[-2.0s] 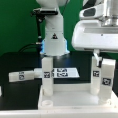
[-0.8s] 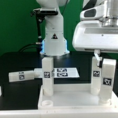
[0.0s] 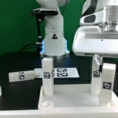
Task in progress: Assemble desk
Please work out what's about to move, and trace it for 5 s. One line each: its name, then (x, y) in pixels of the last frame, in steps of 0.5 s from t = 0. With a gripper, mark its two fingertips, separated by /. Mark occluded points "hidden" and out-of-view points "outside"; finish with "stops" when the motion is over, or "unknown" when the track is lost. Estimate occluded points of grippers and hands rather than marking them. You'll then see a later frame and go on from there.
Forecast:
white table leg: (107, 85) (107, 85) (105, 84) (103, 83) (102, 83) (102, 83) (102, 83) (102, 83) (102, 82) (105, 83) (105, 84)
gripper: (104, 72)/(116, 73) (103, 71)/(115, 72) (101, 71)/(112, 71) (96, 70)/(116, 70) (82, 60)/(108, 61) (92, 59)/outside (88, 58)/(113, 59) (88, 66)/(111, 67) (94, 69)/(108, 70) (97, 69)/(105, 70) (101, 70)/(102, 72)

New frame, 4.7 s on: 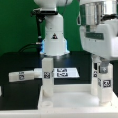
white table leg: (105, 84) (106, 84) (105, 84) (105, 84) (105, 84) (106, 84) (107, 85) (108, 85) (108, 85) (107, 85) (107, 85)
gripper: (99, 70)/(104, 72) (103, 70)/(102, 72) (100, 69)/(111, 74) (95, 69)/outside (99, 69)/(117, 71) (105, 69)/(110, 72) (112, 70)/(111, 73) (103, 72)/(117, 77) (100, 71)/outside (104, 72)/(115, 74) (104, 72)/(108, 75)

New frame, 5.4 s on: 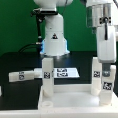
white table leg: (107, 85) (107, 85) (107, 85) (107, 85) (107, 85) (107, 84) (107, 84) (107, 84) (107, 84) (106, 84) (105, 84)
gripper: (106, 71)/(107, 75) (99, 71)/(115, 76) (94, 73)/outside (95, 73)/(117, 76) (96, 73)/(116, 77) (101, 74)/(107, 76) (101, 76)/(101, 76) (102, 71)/(113, 71) (94, 71)/outside (94, 74)/(117, 74) (99, 73)/(110, 75)

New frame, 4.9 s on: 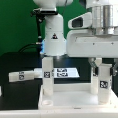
white table leg: (105, 84) (106, 85) (106, 86) stops
gripper: (99, 74)/(110, 74) (102, 73)/(106, 75) (104, 73)/(104, 76) (104, 72)/(108, 76) (99, 72)/(116, 77) (97, 72)/outside (104, 72)/(112, 74) (110, 73)/(110, 76) (107, 73)/(110, 77) (98, 74)/(114, 77) (98, 75)/outside

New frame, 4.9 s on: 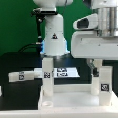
gripper: (97, 75)/outside (103, 75)/(113, 77) (105, 75)/(109, 78) (109, 75)/(108, 78) (110, 74)/(109, 79) (106, 74)/outside (94, 75)/outside (99, 77)/(113, 79) (100, 76)/(106, 79) (101, 76)/(101, 79) (94, 67)/(99, 72)

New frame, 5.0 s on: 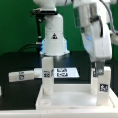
gripper: (94, 67)/(99, 72) (87, 61)/(92, 64) (72, 55)/(80, 57) (61, 51)/(70, 50) (34, 57)/(39, 57) (32, 60)/(36, 61) (13, 64)/(15, 64) (13, 64)/(14, 66) (11, 64)/(9, 66) (16, 68)/(14, 72) (16, 68)/(17, 69)

